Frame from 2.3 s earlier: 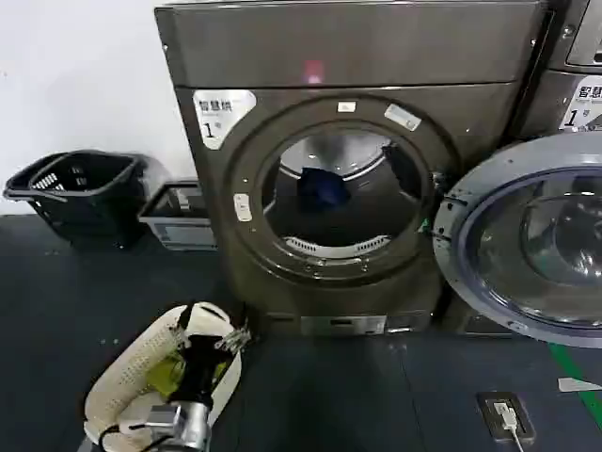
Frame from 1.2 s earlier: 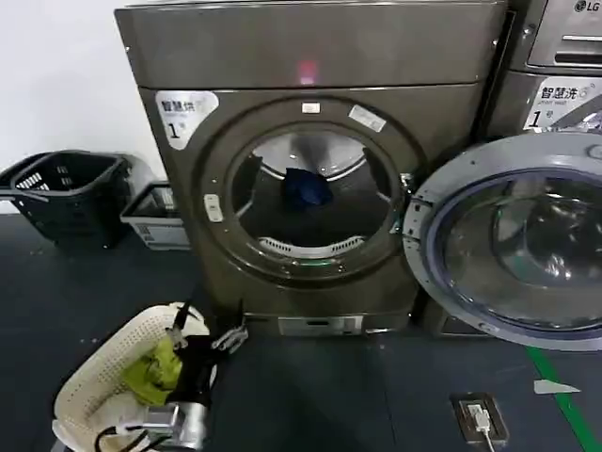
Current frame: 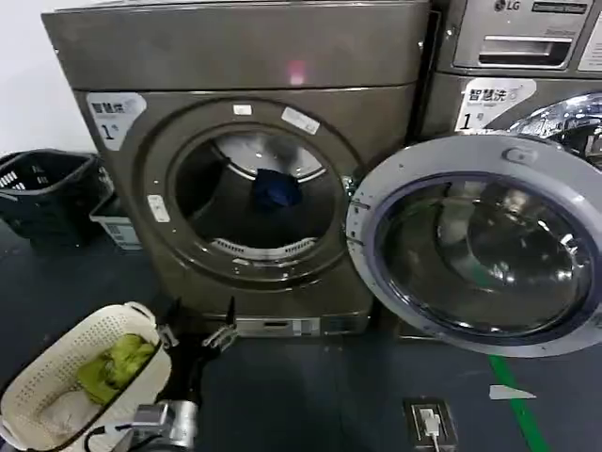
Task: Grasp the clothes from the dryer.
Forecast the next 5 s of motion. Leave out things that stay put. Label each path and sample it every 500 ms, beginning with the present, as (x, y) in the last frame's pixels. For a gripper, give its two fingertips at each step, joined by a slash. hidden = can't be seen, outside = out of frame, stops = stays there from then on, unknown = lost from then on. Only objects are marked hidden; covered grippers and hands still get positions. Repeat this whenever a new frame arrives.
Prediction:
dark blue garment: (277, 190) (263, 190) (264, 191) (267, 198) (271, 204) (270, 215) (267, 229) hidden hidden hidden hidden
robot's left gripper: (187, 303)/(227, 302) (181, 295)/(222, 294) (182, 293)/(223, 292) (183, 292)/(224, 291) (187, 291)/(227, 290) (190, 292)/(229, 291) (191, 292)/(230, 291) (189, 291)/(229, 291) (189, 289)/(229, 288) (197, 272)/(234, 271) (212, 236)/(244, 235)

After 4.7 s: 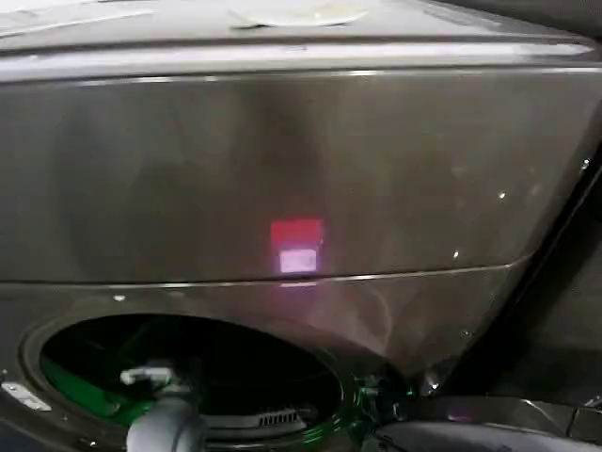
robot's left gripper: (204, 255)/(239, 254) (220, 229)/(250, 229) (244, 217)/(269, 225) (282, 252)/(291, 276) (266, 277)/(267, 301) (259, 299)/(259, 302) (258, 305)/(258, 305) (264, 304)/(264, 304) (279, 275)/(279, 275) (290, 242)/(290, 242) (252, 206)/(252, 206)

